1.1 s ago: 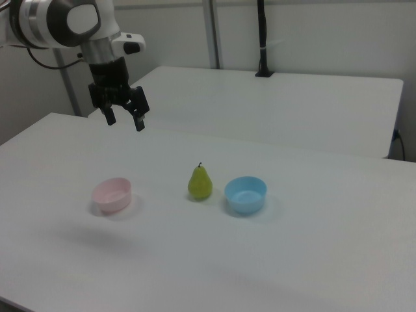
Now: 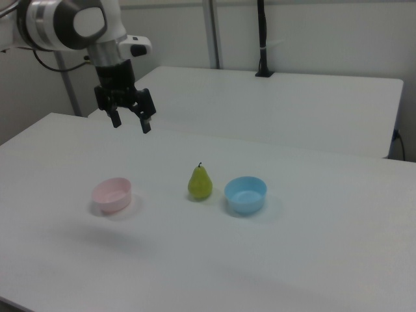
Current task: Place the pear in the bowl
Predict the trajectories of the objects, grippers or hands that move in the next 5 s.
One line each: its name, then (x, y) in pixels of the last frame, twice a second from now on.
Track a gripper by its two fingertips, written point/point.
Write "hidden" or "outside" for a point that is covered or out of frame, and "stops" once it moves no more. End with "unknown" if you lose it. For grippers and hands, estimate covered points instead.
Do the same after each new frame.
green pear: (200, 183) (200, 183) (200, 183) (200, 183) (199, 183) (198, 182) (190, 167) (151, 167) (120, 171) (115, 181) (110, 189)
gripper: (147, 131)/(120, 127) (186, 147)/(159, 143) (208, 167)/(181, 162) (215, 182)/(189, 178) (212, 181)/(187, 178) (207, 181)/(191, 179) (202, 168)/(186, 166) (162, 161)/(147, 158) (125, 172)/(112, 170) (121, 184)/(107, 181) (121, 188)/(106, 185)

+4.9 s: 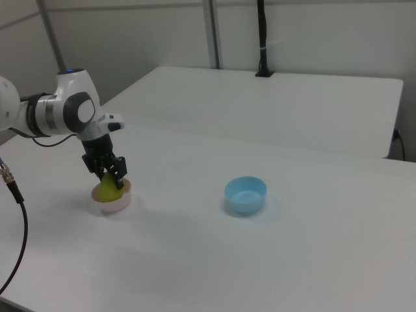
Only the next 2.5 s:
gripper: (120, 188)/(107, 185) (125, 182)/(104, 177) (136, 163)/(114, 159) (147, 146)/(123, 143) (147, 133)/(119, 130) (145, 129)/(116, 126)

